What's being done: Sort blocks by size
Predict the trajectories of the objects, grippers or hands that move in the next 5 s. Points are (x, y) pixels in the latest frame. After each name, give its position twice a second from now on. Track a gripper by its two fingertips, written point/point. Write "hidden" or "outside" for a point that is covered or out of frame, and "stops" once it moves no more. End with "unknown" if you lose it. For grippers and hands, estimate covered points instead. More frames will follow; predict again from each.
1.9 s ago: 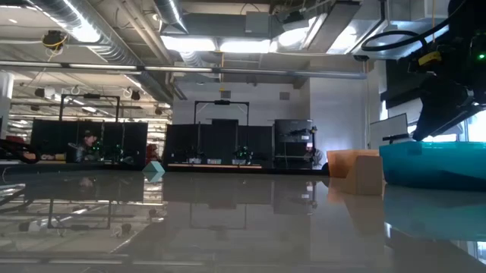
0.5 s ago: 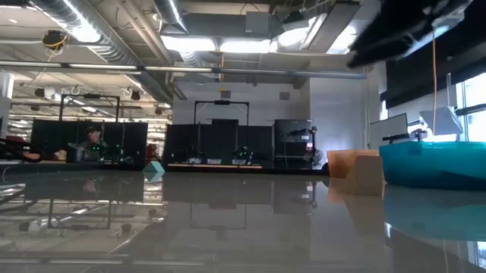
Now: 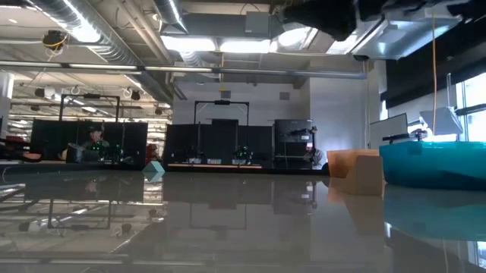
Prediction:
robot's left gripper: outside outside outside outside outside (118, 72)/(107, 64) (126, 64)/(112, 57) outside outside outside outside
robot's right gripper: outside/(284, 16) outside outside outside (291, 2)/(292, 5) (397, 88)/(399, 88) (428, 135)/(434, 134) (423, 136)/(438, 134) stops

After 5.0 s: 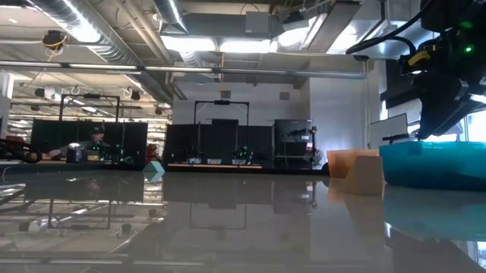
small wooden block: hidden hidden hidden (63, 8) (179, 9) (228, 7) (233, 3) (234, 8) (326, 20) (413, 76) hidden
robot's left gripper: outside outside outside outside outside outside outside outside outside (74, 69)/(70, 60) (54, 83)/(46, 75)
robot's right gripper: (422, 136)/(436, 133) (424, 136)/(438, 134) (400, 106)/(406, 110) (319, 63)/(318, 77) (240, 3)/(239, 36) outside/(226, 17) outside outside/(219, 2) (294, 17)/(294, 19) (451, 98)/(451, 99) (450, 135)/(458, 133)

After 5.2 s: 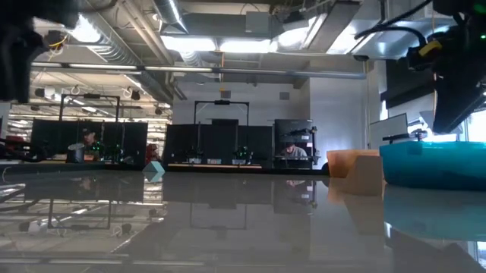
robot's left gripper: (25, 102)/(9, 100) outside outside outside outside outside outside outside outside outside outside
robot's right gripper: (438, 130)/(447, 129) (425, 125)/(432, 127) (421, 123)/(428, 126) (418, 121)/(425, 125) (416, 121)/(422, 124) (416, 121)/(422, 124) (416, 121)/(422, 124) (412, 119)/(418, 122) (407, 117)/(413, 120) stops

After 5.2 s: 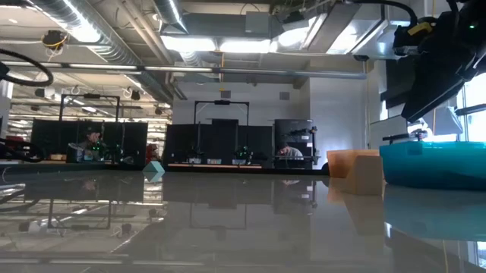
long pale wooden block: hidden hidden hidden (64, 71) (160, 20) (203, 4) (205, 1) hidden hidden hidden hidden
robot's left gripper: outside outside outside (74, 72)/(76, 59) (170, 15)/outside (212, 2)/outside outside outside outside outside outside
robot's right gripper: (404, 115)/(409, 119) (403, 115)/(408, 118) (408, 112)/(411, 117) (348, 34)/(339, 55) (277, 19)/(269, 25) outside outside outside outside outside outside

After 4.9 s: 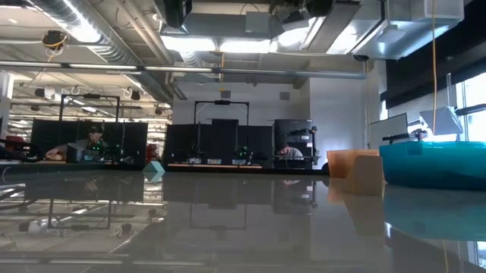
robot's left gripper: outside outside outside outside outside outside outside outside outside (182, 28)/(184, 6) (182, 28)/(184, 8)
robot's right gripper: outside outside outside outside outside outside outside outside outside (407, 81)/(414, 106) (346, 159)/(375, 163)

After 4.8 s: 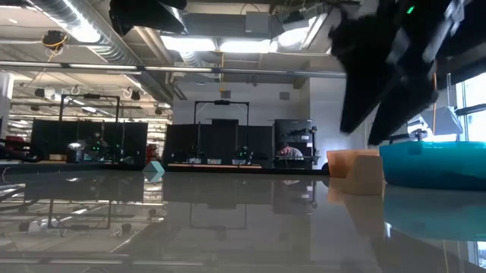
large wooden block: (361, 176) (361, 176) (358, 175) (384, 148) hidden hidden hidden hidden hidden hidden hidden
robot's left gripper: (183, 28)/(185, 7) (183, 28)/(184, 8) (182, 28)/(184, 8) (183, 29)/(185, 8) (183, 28)/(185, 8) (183, 29)/(185, 8) (183, 29)/(185, 9) (183, 29)/(185, 8) (169, 40)/(167, 21) (59, 71)/(23, 45) (67, 93)/(2, 60)
robot's right gripper: (347, 126)/(374, 139) (345, 184)/(372, 182) (355, 188)/(365, 186) (371, 181)/(375, 178) (459, 78)/(452, 84) outside outside outside (389, 29)/(381, 42) (304, 98)/(311, 92) (290, 130)/(297, 119)

